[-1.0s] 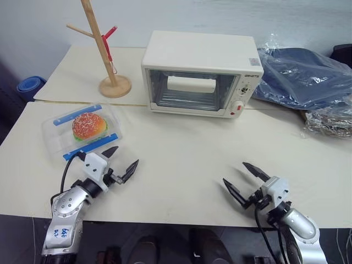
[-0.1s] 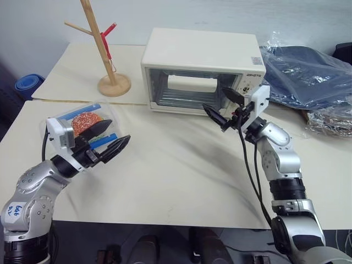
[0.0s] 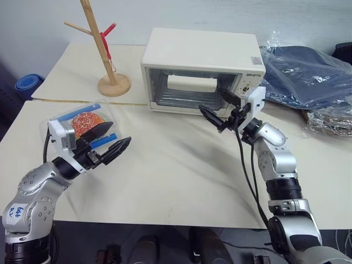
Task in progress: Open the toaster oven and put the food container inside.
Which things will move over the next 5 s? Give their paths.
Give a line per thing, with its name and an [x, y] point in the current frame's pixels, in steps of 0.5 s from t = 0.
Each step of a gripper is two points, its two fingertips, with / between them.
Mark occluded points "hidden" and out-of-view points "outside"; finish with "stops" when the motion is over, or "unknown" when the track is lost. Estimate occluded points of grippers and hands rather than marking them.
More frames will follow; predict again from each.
glass toaster oven door: [190, 91] [188, 107] [187, 118] [191, 131] [187, 131] [193, 133] [185, 132] [188, 131] stops
clear food container with blue clips: [81, 131] [79, 131] [81, 131] [87, 128] [84, 130] [91, 127] [80, 131] [92, 125] [154, 125] [182, 121] [185, 121]
toy hamburger: [88, 126] [86, 127] [88, 126] [95, 123] [92, 124] [99, 122] [87, 127] [79, 121] [138, 119] [164, 115] [169, 115]
left gripper: [113, 123]/[131, 137] [120, 113]/[135, 126] [147, 99]/[147, 101] [143, 129]/[147, 132] [76, 131]/[93, 137] [13, 147]/[38, 143] [55, 145]/[56, 147] [56, 123]/[56, 127] [118, 116]/[118, 120] [140, 119]/[141, 123] [127, 132]/[129, 136]
right gripper: [217, 89]/[199, 106] [206, 114]/[190, 136] [212, 130]/[197, 153] [242, 146]/[226, 166] [234, 125]/[218, 149] [206, 126]/[196, 157] [206, 130]/[196, 160] [214, 130]/[202, 159] [227, 135]/[213, 161] [223, 143]/[210, 164] [203, 161]/[199, 170]

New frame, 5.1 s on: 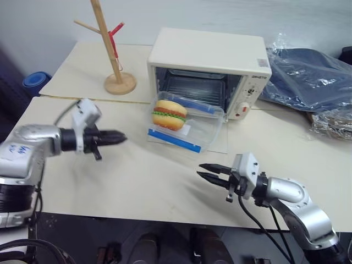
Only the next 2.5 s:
glass toaster oven door: [189, 130] [186, 130] [180, 129] [180, 129] [183, 129] [183, 126]
clear food container with blue clips: [185, 122] [184, 111] [189, 90] stops
toy hamburger: [169, 115] [174, 108] [175, 87] stops
left gripper: [124, 134]/[127, 139] [166, 128]/[167, 130] [165, 102]/[167, 104] [154, 106]/[157, 112] [122, 136]/[130, 155] [122, 125]/[133, 148]
right gripper: [199, 165]/[196, 172] [197, 134]/[195, 136] [198, 104]/[197, 106] [202, 112]/[201, 114] [228, 136]/[227, 138] [210, 140]/[209, 142]

